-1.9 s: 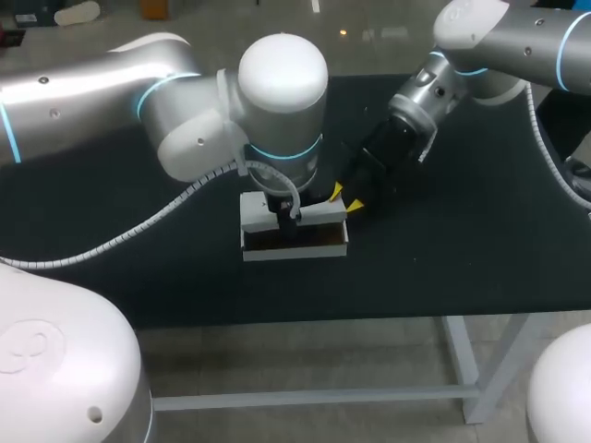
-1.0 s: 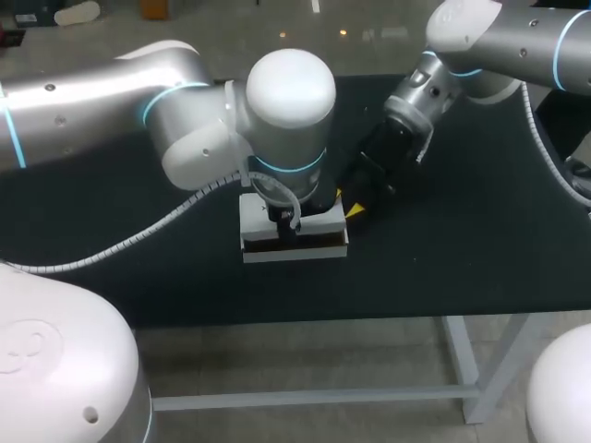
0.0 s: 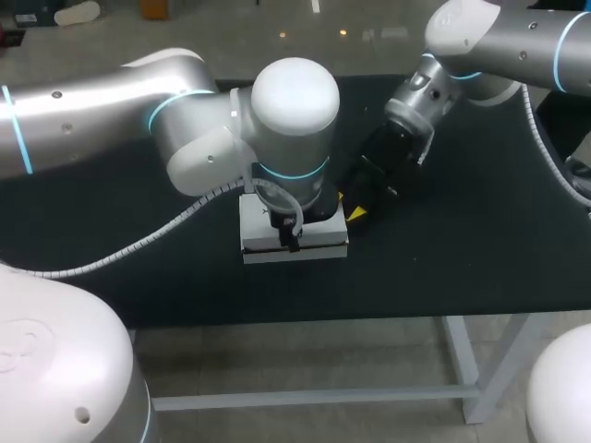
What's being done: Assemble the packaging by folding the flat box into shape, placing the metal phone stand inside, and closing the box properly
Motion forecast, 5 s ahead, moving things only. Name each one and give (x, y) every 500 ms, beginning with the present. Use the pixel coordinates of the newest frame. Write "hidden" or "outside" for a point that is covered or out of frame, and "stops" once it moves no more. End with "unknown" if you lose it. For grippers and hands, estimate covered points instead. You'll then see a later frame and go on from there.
robot's left gripper: (285, 231) (285, 232) (285, 233) (285, 233) (285, 233) (284, 233) (284, 234) (282, 235) (265, 230) (252, 226) (258, 229)
robot's right gripper: (345, 212) (346, 211) (349, 209) (351, 210) (347, 218) (345, 225) stops

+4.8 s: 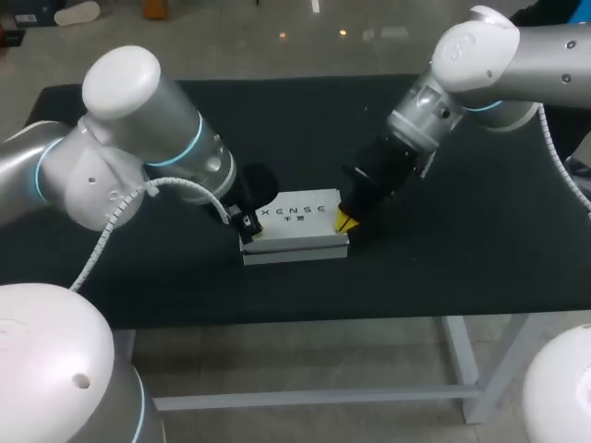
robot's left gripper: (256, 229) (257, 233) (255, 240) (255, 237) (248, 241) (254, 238) (265, 234) (271, 246) (283, 255) (300, 272) (298, 272)
robot's right gripper: (344, 227) (343, 229) (343, 235) (342, 227) (341, 233) (342, 228) (362, 195) (378, 182) (391, 174) (427, 158) (424, 153)

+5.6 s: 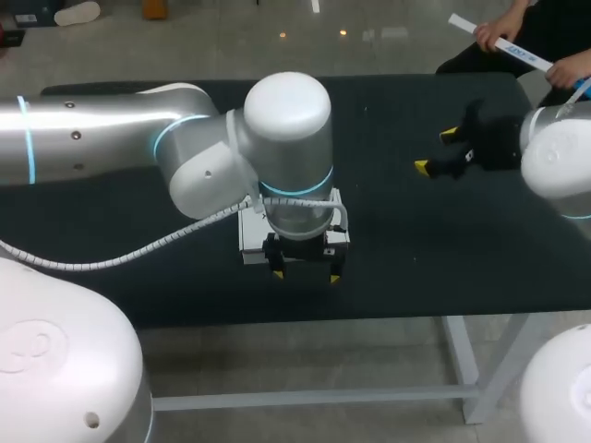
white cardboard box: (294, 227) (294, 227) (291, 217) (289, 200) (284, 180) (279, 161) (279, 146) (279, 137) (279, 129) (280, 122) (280, 120)
robot's left gripper: (306, 272) (301, 260) (298, 249) (295, 231) (288, 208) (279, 186) (278, 171) (281, 157) (285, 149) (283, 142) (287, 140)

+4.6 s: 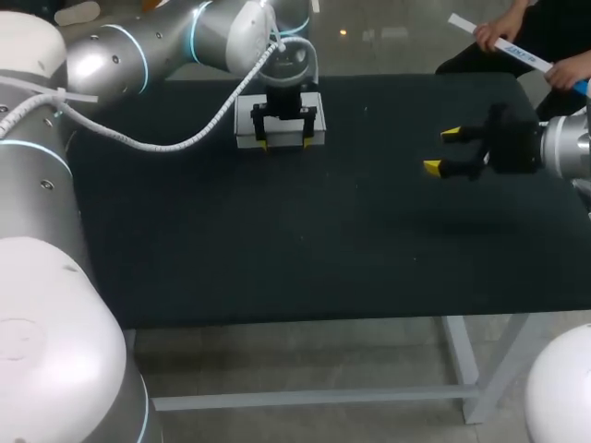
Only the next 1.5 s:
robot's left gripper: (284, 140) (285, 142) (270, 154) (257, 158)

